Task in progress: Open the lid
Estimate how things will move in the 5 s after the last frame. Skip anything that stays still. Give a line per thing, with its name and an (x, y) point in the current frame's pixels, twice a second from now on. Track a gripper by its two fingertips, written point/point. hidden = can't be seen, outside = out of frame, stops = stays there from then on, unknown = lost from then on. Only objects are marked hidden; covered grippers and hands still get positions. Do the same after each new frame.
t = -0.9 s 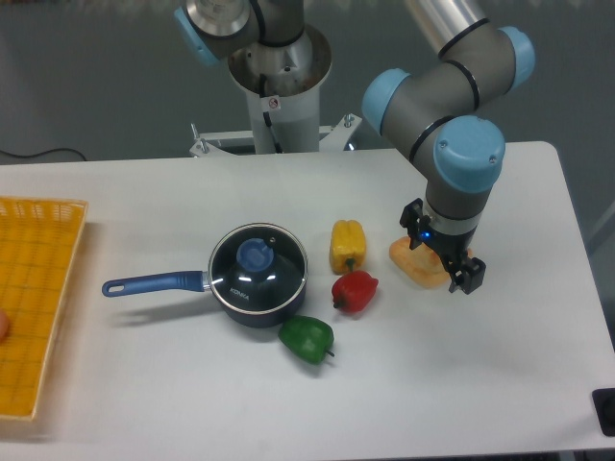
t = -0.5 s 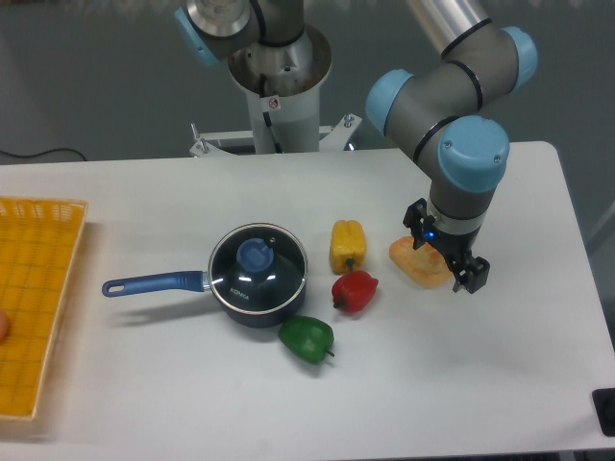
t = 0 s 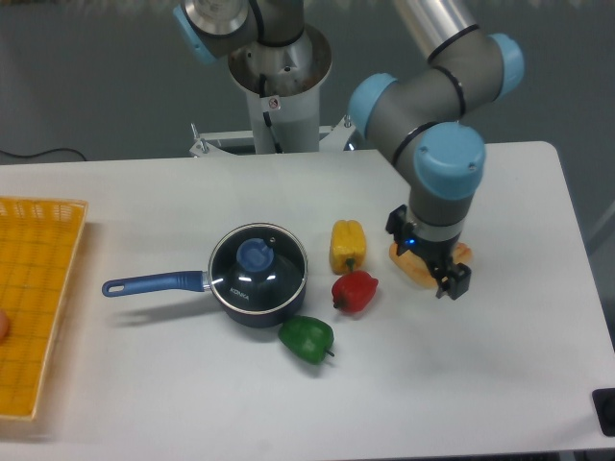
gripper: (443, 292)/(406, 253) (411, 289)/(372, 252) (354, 258)/(314, 225) (286, 263)/(256, 226) (272, 251)/(239, 217) (272, 254)/(237, 221) (274, 262)/(240, 229) (277, 265)/(242, 234) (276, 269)/(241, 237) (273, 273)/(239, 241) (273, 276)/(239, 243)

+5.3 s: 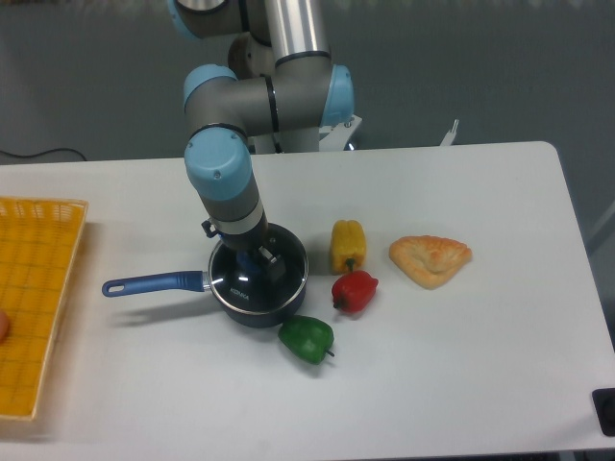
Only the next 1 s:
gripper: (271, 275)/(242, 247) (268, 273)/(247, 252) (265, 271)/(251, 257)

